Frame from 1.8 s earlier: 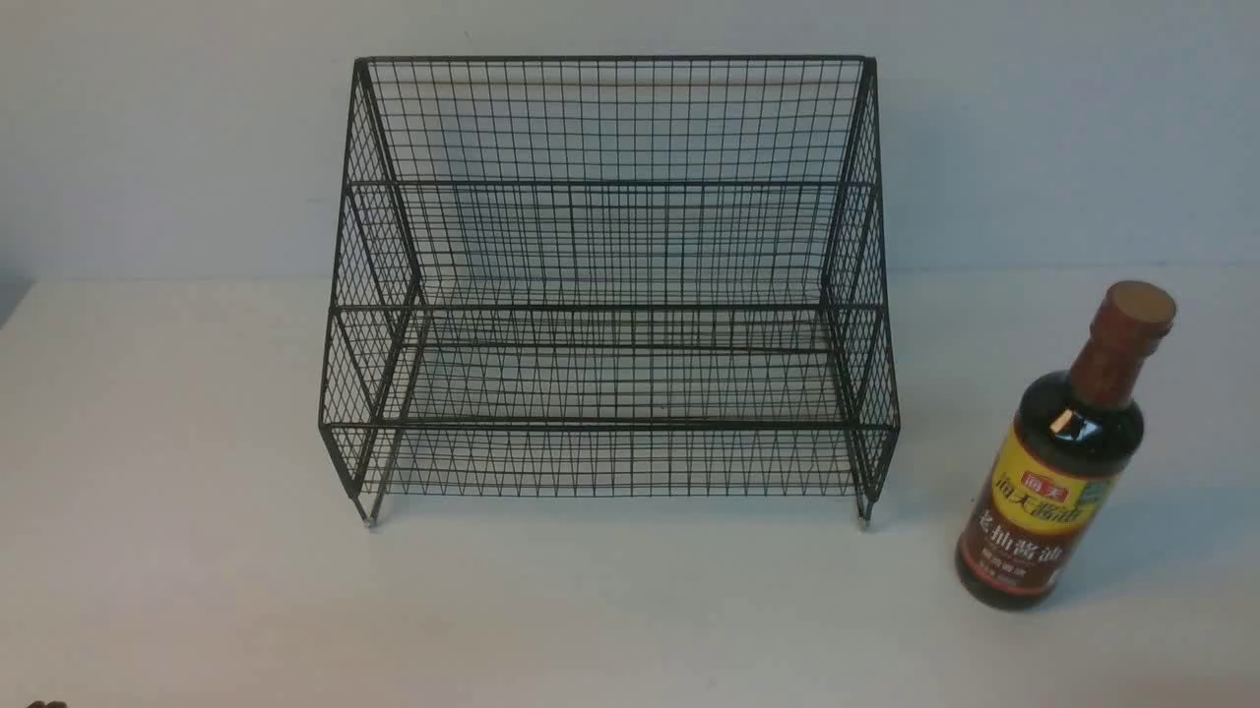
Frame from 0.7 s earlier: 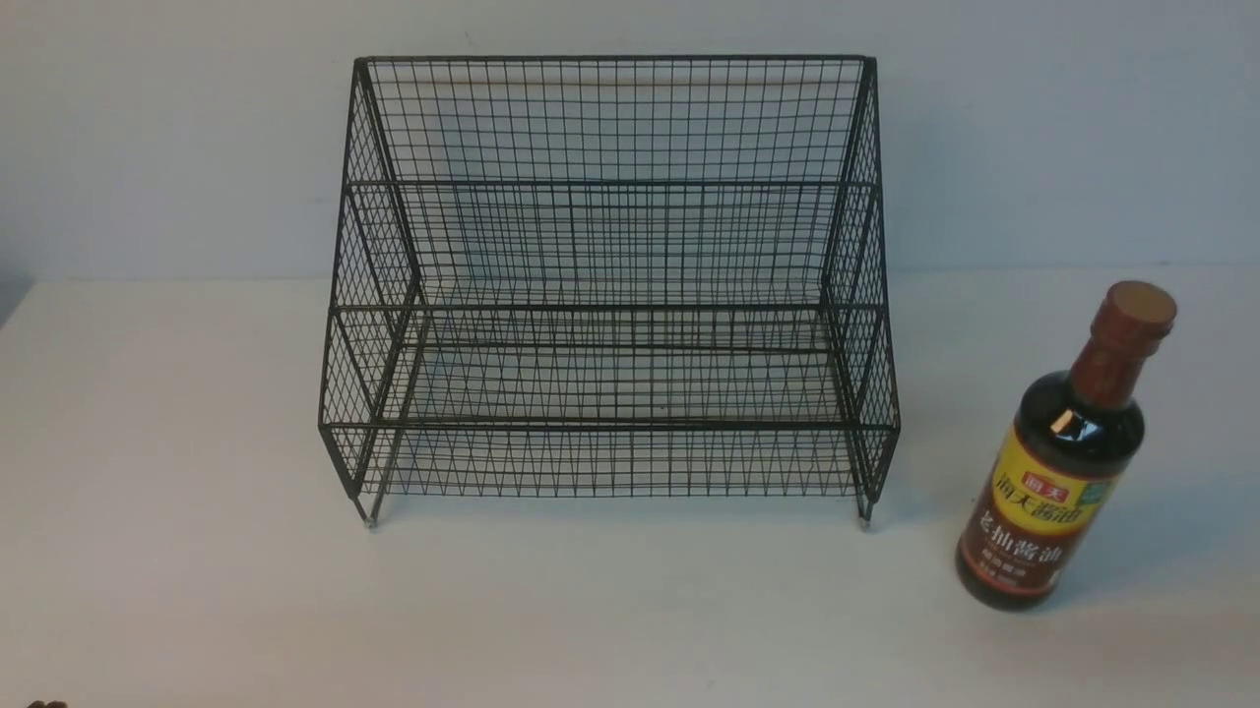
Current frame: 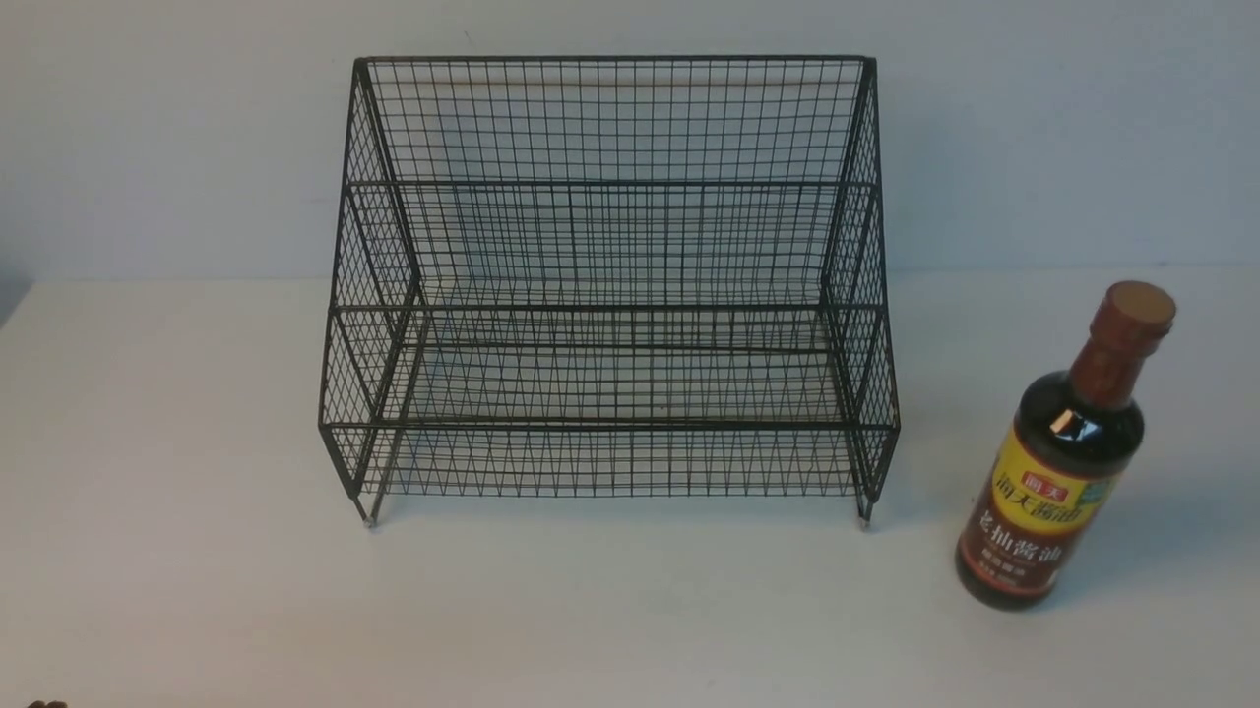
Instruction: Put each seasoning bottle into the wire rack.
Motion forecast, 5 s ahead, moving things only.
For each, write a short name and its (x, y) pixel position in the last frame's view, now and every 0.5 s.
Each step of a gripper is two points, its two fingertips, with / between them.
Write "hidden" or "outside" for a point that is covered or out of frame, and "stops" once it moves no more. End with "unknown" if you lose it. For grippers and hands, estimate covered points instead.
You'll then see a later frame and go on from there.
dark soy sauce bottle: (1057, 460) (1057, 460) (1057, 460) (1057, 460) (1057, 460) (1050, 458) (1051, 414) (1054, 283) (893, 180) (754, 110) (734, 157)
robot's right gripper: outside outside (1202, 255)/(1235, 247) (1129, 257)/outside (1053, 315)/(1165, 287) (1064, 314)/(1107, 303) (1028, 290)/(1069, 274) (1033, 121)/(1078, 101) outside outside outside

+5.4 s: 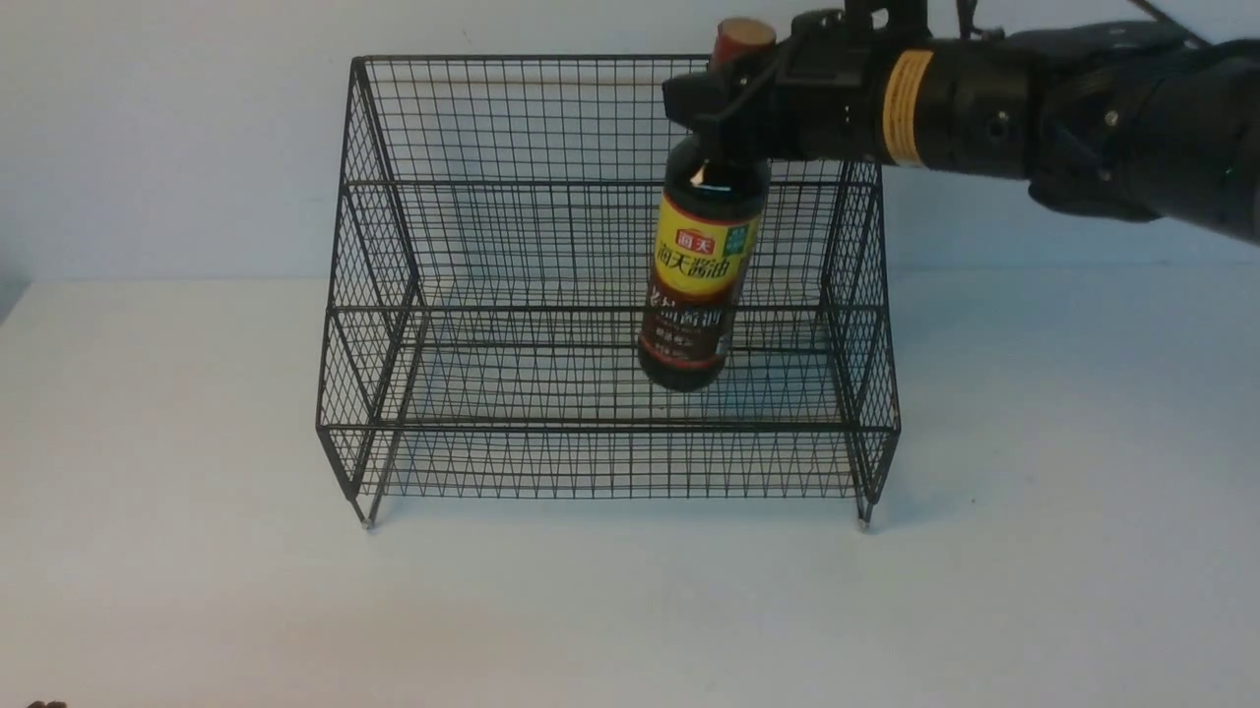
dark soy sauce bottle: (709, 216) (709, 254) (681, 252) stops
robot's right gripper: (672, 94)/(706, 81) (676, 148)/(708, 135) (647, 132)/(708, 124) outside outside outside outside outside outside outside outside

